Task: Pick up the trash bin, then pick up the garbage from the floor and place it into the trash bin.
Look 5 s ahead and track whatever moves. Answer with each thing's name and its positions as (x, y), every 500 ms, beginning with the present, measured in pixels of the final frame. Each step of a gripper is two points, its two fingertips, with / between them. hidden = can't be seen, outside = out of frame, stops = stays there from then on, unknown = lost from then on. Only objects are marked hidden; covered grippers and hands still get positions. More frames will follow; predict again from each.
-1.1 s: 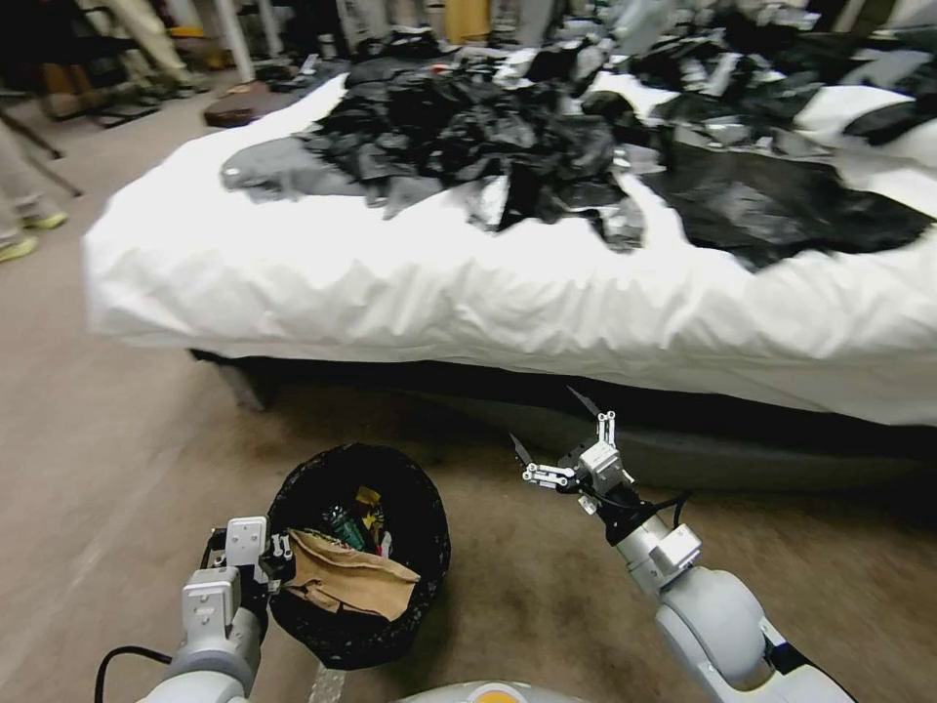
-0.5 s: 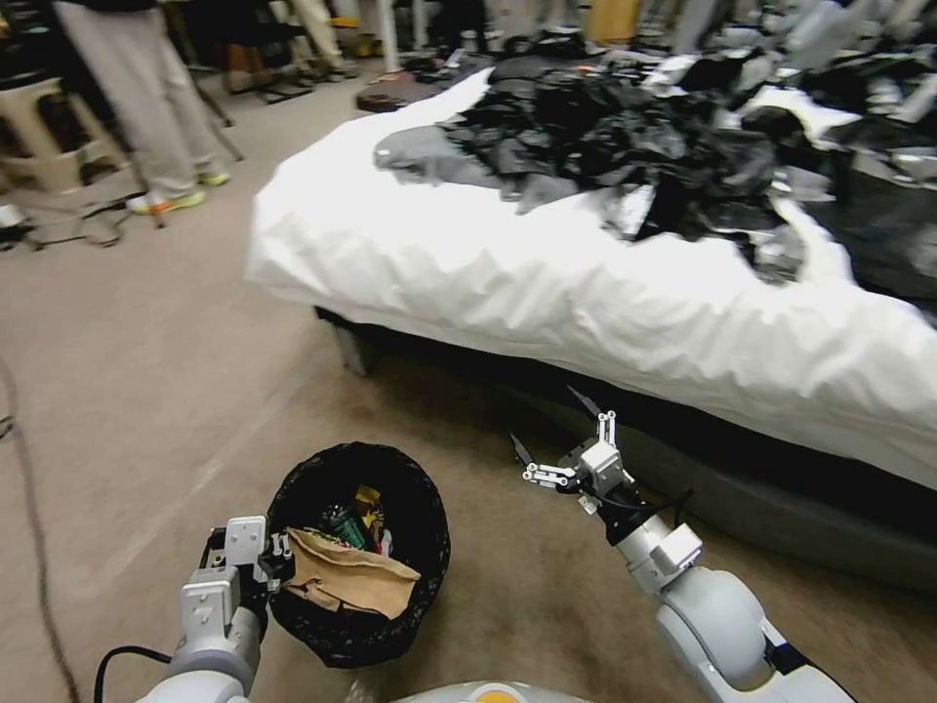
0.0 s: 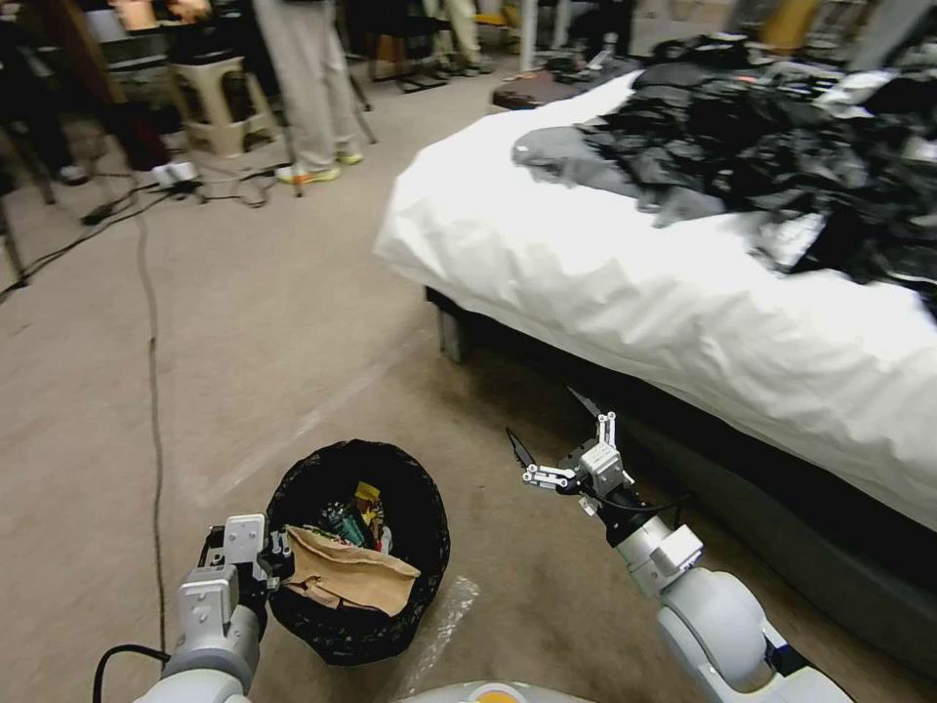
trash bin with black liner: (357, 552) (355, 544) (373, 542) (391, 540) (397, 536) (396, 526) (391, 519) (385, 522) stops
robot's left gripper: (276, 512)/(277, 511) (273, 506)/(273, 505) (282, 497)/(282, 496) (312, 510)/(312, 510) (322, 508)/(322, 508) (326, 509)/(330, 507) (312, 506)/(348, 492) (291, 501)/(352, 479) (231, 470)/(308, 462) (224, 475)/(304, 468) (224, 476)/(304, 469)
robot's right gripper: (567, 391)/(509, 431) (566, 393)/(508, 433) (565, 395)/(506, 436) (563, 398)/(504, 440) (562, 400)/(504, 441) (561, 407)/(503, 450) (558, 412)/(501, 456) (558, 412)/(500, 456) (595, 388)/(527, 407) stops

